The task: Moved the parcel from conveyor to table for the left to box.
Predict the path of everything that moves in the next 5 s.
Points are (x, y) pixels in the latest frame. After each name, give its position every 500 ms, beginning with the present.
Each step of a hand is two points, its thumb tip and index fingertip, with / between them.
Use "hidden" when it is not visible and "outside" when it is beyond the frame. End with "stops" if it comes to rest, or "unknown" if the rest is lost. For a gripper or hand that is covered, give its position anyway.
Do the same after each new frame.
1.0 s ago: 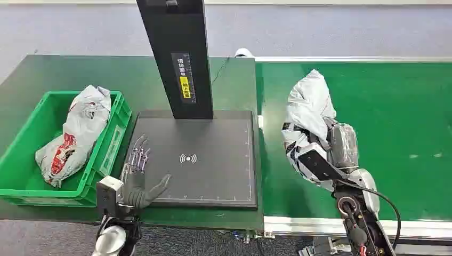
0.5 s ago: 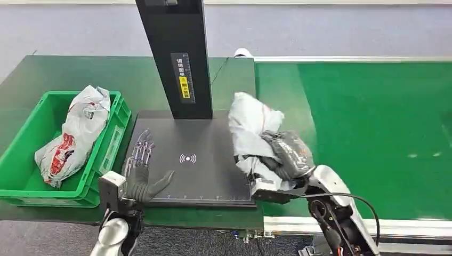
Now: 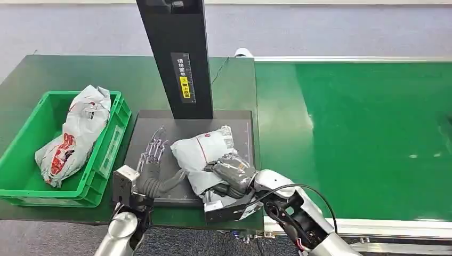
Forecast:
crumpled white plastic parcel: (207, 167) (199, 177) (205, 178) (214, 181) (218, 187) (218, 187) (219, 188) (201, 183) (179, 168) (155, 149) (113, 120)
flat white plastic parcel: hidden (451, 117) (449, 119) (448, 122) (446, 126) (445, 129) (444, 134) (442, 138) (441, 141) (440, 145) (439, 150)
left robot hand: (185, 171)/(167, 140) (187, 173)/(171, 142) (188, 173)/(172, 143) (207, 204)/(203, 152) (210, 216)/(218, 173) (210, 214)/(219, 173) (206, 202)/(210, 178) (181, 190)/(184, 163) (155, 177)/(152, 149) (129, 163)/(117, 135) (99, 132)/(76, 120)
right robot hand: (210, 187)/(205, 168) (201, 194)/(191, 172) (215, 195)/(198, 147) (220, 196)/(224, 144) (225, 194)/(231, 144) (227, 197)/(233, 146) (227, 197)/(235, 146) (229, 197)/(238, 145) (230, 198)/(241, 146) stops

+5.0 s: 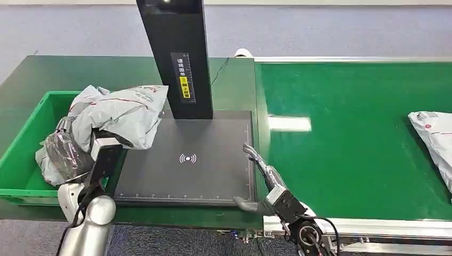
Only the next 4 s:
crumpled white plastic parcel: (113, 120) (93, 127) (83, 130) (30, 113) (37, 125) (55, 147) (57, 149) stops
flat white plastic parcel: (439, 150) (437, 153) (436, 156) (434, 157) (432, 157) (430, 157) (427, 158) (424, 158) (421, 158)
left robot hand: (99, 132)/(76, 120) (92, 128)/(69, 128) (72, 131)/(51, 132) (18, 154)/(4, 134) (34, 151)/(9, 140) (68, 141)/(22, 146) (72, 141)/(18, 142) (81, 140)/(3, 138) (85, 139)/(0, 148)
right robot hand: (234, 199)/(244, 148) (230, 193)/(238, 142) (229, 193)/(237, 143) (227, 195)/(235, 144) (228, 195)/(237, 145) (228, 198)/(235, 148) (227, 199)/(233, 149) stops

